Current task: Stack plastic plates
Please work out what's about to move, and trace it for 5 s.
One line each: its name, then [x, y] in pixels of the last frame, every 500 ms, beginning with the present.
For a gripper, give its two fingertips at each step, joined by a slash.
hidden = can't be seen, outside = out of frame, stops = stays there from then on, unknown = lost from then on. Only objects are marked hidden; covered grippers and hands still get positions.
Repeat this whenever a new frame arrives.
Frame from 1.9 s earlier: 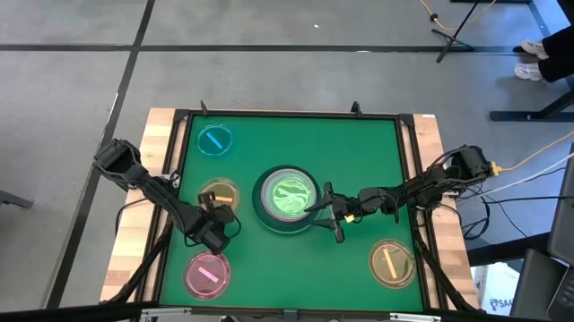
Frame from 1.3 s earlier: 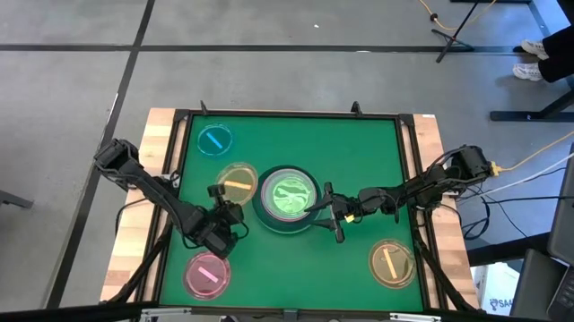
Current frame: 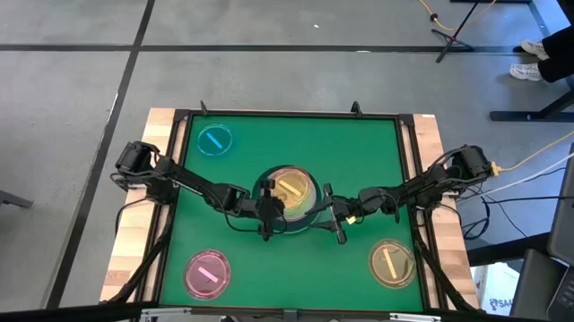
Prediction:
small blue plastic plate: [214, 140] [214, 140] [214, 140] [214, 140] [214, 140] [214, 140] [213, 140] [222, 140] [255, 161] [280, 182] [287, 187]
robot's left gripper: [285, 207]/[285, 207] [285, 205]/[285, 211] [264, 196]/[265, 203] [240, 170]/[243, 175] [226, 156]/[229, 160] [221, 150]/[225, 154] [224, 154]/[224, 154] [231, 156]/[231, 156] [257, 178]/[257, 179] [275, 203]/[275, 203] [280, 205]/[280, 206]
robot's right gripper: [308, 224]/[305, 214] [308, 224]/[305, 214] [308, 224]/[305, 214] [307, 222]/[305, 211] [306, 222]/[305, 211] [306, 220]/[304, 209] [306, 220]/[304, 209] [305, 218]/[304, 208] [305, 216]/[304, 205] [310, 208]/[309, 197] [319, 198]/[319, 185]

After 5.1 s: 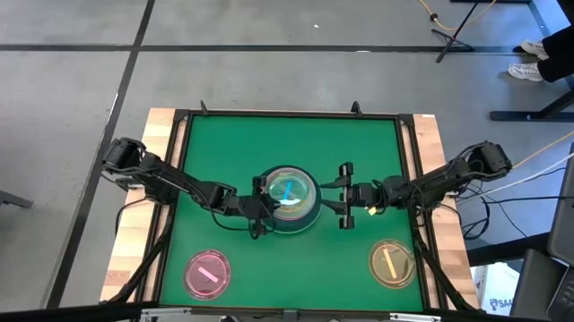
small pink plastic plate: [207, 275] [207, 275] [207, 275] [207, 275] [207, 275] [210, 274] [217, 272] [225, 271] [247, 256] [279, 207] [288, 187]
robot's left gripper: [280, 204]/[280, 206] [269, 207]/[269, 214] [239, 240]/[239, 247] [210, 250]/[210, 257] [203, 251]/[204, 257] [202, 251]/[203, 255] [203, 253]/[203, 253] [211, 254]/[211, 254] [237, 237]/[237, 237] [262, 194]/[262, 194] [270, 174]/[270, 175]

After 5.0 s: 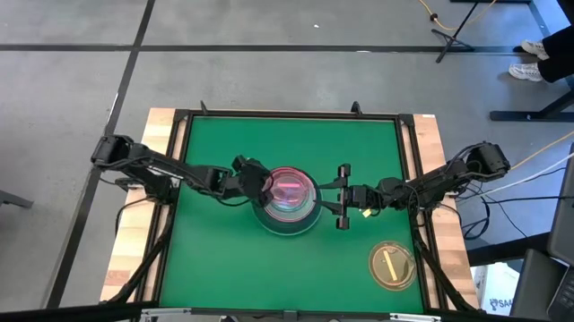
small yellow plastic plate: [392, 266] [392, 266] [392, 266] [392, 266] [392, 266] [388, 266] [383, 267] [378, 267] [314, 233] [289, 190] [288, 195]
robot's left gripper: [270, 174]/[270, 175] [271, 178]/[273, 182] [264, 208]/[265, 213] [255, 230]/[255, 236] stops
robot's right gripper: [314, 199]/[315, 187] [314, 200]/[314, 188] [312, 201]/[312, 189] [314, 214]/[313, 204] [366, 236]/[368, 227] [391, 246]/[392, 237] [389, 249]/[390, 243] [383, 247]/[383, 247] [328, 217]/[328, 216] [302, 177]/[303, 176] [301, 181]/[302, 180]

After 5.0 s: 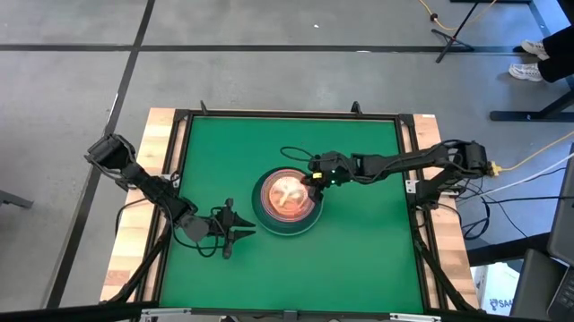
robot's left gripper: [255, 227]/[255, 232] [257, 225]/[257, 231] [257, 204]/[257, 209] [247, 179]/[247, 181] [236, 175]/[236, 176] [230, 173]/[230, 173] [226, 172]/[226, 172] stops
robot's right gripper: [301, 181]/[302, 180] [309, 190]/[312, 180] [321, 189]/[323, 178] [335, 178]/[338, 168] [351, 174]/[351, 174] [364, 175]/[364, 175] [359, 184]/[359, 184] stops

